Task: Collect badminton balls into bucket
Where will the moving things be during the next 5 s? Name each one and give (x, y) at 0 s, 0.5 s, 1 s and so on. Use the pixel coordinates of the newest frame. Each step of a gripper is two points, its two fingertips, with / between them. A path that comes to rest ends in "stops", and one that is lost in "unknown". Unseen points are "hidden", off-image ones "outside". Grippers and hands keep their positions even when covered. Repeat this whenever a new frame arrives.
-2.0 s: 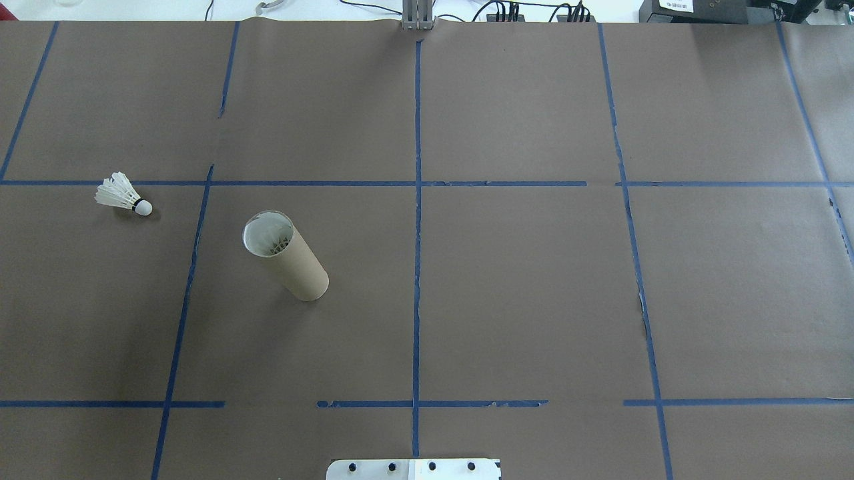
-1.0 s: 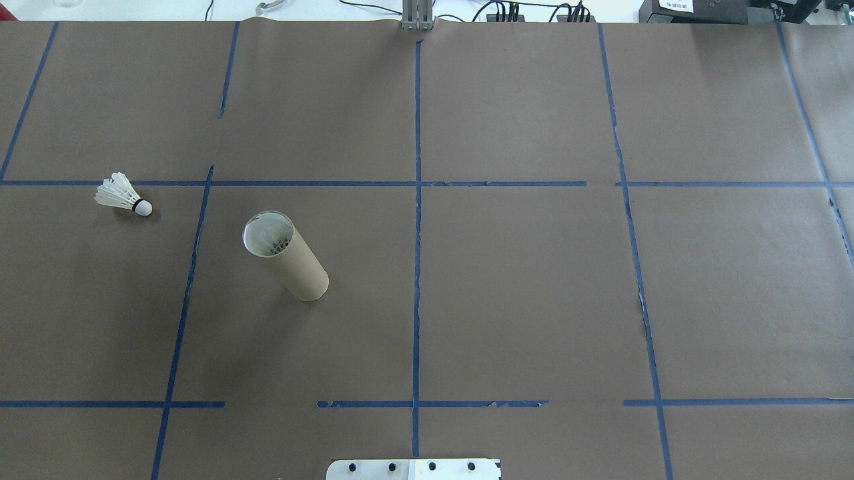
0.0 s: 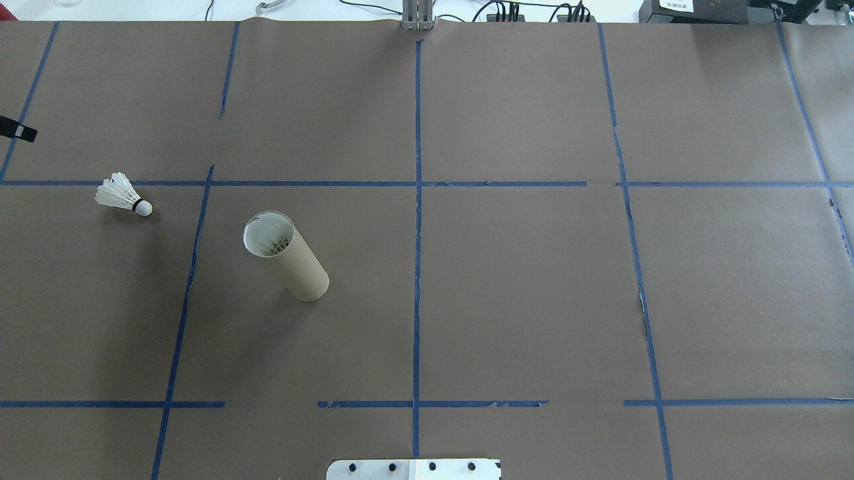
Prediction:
white feather shuttlecock: (123, 196) (123, 196) (123, 196) (123, 196) (123, 196) (123, 196) (125, 197) (128, 193) (129, 183) (129, 148) (125, 124)
black robot gripper: (36, 135)/(28, 135) (62, 153)/(53, 153) (91, 167)/(82, 167) (123, 176)/(114, 176) (131, 181)/(121, 181) (135, 186)/(125, 186) (131, 187)/(126, 187) (135, 181)/(129, 181) (135, 169)/(129, 169) (135, 135)/(128, 135) (134, 109)/(126, 110)

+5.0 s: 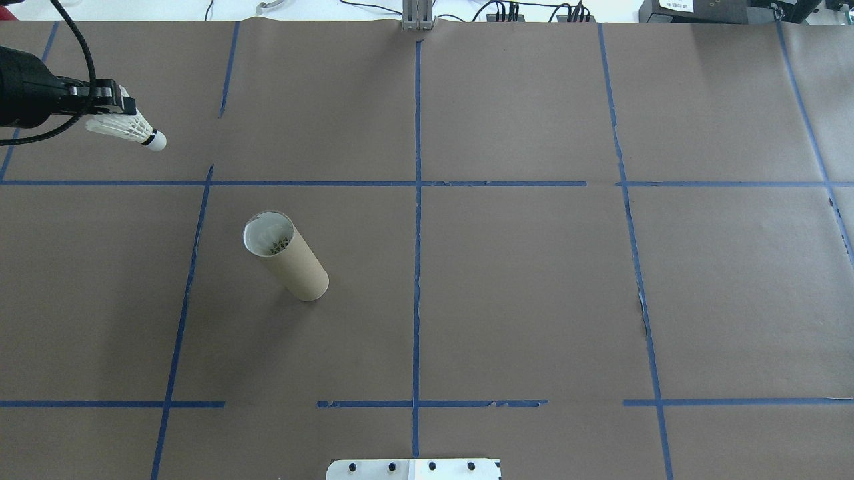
white feather shuttlecock: (124, 123) (154, 143) (190, 181) (227, 204) (255, 225) (265, 232) stops
black robot gripper: (133, 107)/(125, 108) (169, 128)/(158, 130) (208, 170)/(198, 172) (244, 192)/(233, 193) (267, 212)/(256, 213) (285, 215)/(259, 216) (296, 181)/(256, 183) outside outside outside outside

